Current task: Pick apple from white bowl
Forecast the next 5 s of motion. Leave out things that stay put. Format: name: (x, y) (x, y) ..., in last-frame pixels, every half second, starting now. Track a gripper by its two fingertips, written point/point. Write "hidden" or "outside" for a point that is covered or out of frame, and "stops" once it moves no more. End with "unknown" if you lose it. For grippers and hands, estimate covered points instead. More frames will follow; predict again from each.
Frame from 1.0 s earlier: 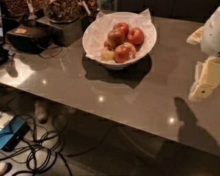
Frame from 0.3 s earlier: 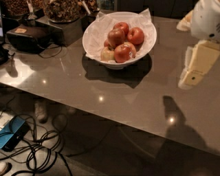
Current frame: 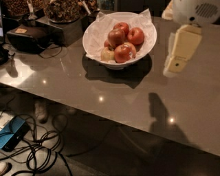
robot gripper with yellow fingers: (168, 75)/(163, 17) (165, 72)/(161, 13) (148, 60)/(148, 6) (130, 47)/(134, 0) (123, 42)/(128, 0) (116, 38)/(123, 0) (111, 35)/(120, 0) (105, 34)/(118, 1) (97, 36)/(116, 5) (97, 39)/(120, 13) (99, 41)/(122, 17)

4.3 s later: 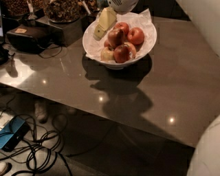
dark red apple: (116, 37) (116, 37) (116, 37) (116, 37) (116, 37) (116, 37) (115, 37) (115, 37) (114, 34) (113, 30) (113, 24)
robot gripper with yellow fingers: (97, 39)/(119, 11) (98, 40)/(121, 16) (100, 42)/(124, 20) (102, 45)/(125, 26) (104, 50)/(126, 32) (106, 53)/(125, 36) (107, 53)/(124, 36) (107, 53)/(122, 36) (108, 49)/(121, 33) (108, 43)/(119, 28) (110, 38)/(119, 23)

